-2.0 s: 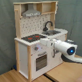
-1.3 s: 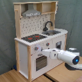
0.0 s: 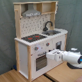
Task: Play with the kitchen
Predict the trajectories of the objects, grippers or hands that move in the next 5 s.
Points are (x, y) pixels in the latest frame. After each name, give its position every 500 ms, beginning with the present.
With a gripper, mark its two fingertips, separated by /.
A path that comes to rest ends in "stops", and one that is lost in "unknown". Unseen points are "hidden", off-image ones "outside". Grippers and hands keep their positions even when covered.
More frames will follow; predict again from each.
gripper: (45, 53)/(49, 51) (48, 53)/(51, 51) (48, 50)/(52, 49) (47, 49)/(50, 50) (46, 50)/(49, 51) (45, 51)/(48, 53) (43, 50)/(46, 53) (40, 49)/(43, 53) (38, 49)/(40, 53) (35, 48)/(38, 51) (36, 49)/(36, 49)

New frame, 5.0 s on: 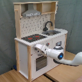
gripper: (36, 49)/(36, 49) (36, 49)/(36, 49) (36, 48)/(36, 48) (36, 48)/(36, 48) (36, 48)/(36, 48) (36, 48)/(36, 48) (36, 48)/(36, 48) (36, 48)/(36, 48) (36, 48)/(36, 48) (36, 48)/(36, 48) (34, 51)/(38, 46)

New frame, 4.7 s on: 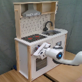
gripper: (36, 48)/(36, 48) (34, 50)/(38, 46) (34, 50)/(39, 46) (34, 52)/(39, 49) (36, 54)/(41, 52) (39, 56)/(44, 54) (40, 52)/(44, 52) (40, 53)/(45, 54) (40, 54)/(45, 56) (42, 54)/(45, 57) (43, 54)/(47, 58)

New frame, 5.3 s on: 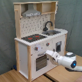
white oven door with window: (41, 63) (41, 63) (41, 63) (41, 63) (41, 63) (41, 63) (41, 63) (41, 63) (41, 63) (42, 63) (43, 64)
gripper: (44, 54)/(47, 58) (46, 53)/(48, 59) (48, 52)/(49, 58) (49, 52)/(50, 58) (49, 51)/(50, 57) (48, 51)/(49, 57) (45, 51)/(46, 57) (44, 50)/(45, 56) (45, 53)/(45, 53) (46, 53)/(46, 53) (47, 53)/(47, 53)

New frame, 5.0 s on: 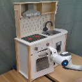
white oven door with window: (43, 64) (43, 64) (44, 65) (44, 65) (45, 66) (44, 65) (43, 64) stops
gripper: (47, 53)/(47, 53) (47, 54)/(47, 54) (48, 54)/(48, 54) (48, 55)/(48, 55) (49, 56)/(49, 56) (49, 54)/(49, 58) (50, 51)/(50, 58) (50, 47)/(50, 54) (50, 44)/(51, 51) (50, 41)/(52, 48) (50, 39)/(53, 46)

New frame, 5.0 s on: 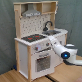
gripper: (50, 39)/(53, 46) (50, 38)/(54, 44) (50, 37)/(54, 42) (49, 36)/(54, 41) (48, 37)/(54, 41) (49, 38)/(55, 41) (49, 38)/(56, 41) (50, 40)/(57, 42) (51, 42)/(58, 44) (51, 45)/(58, 45) (50, 46)/(57, 46)

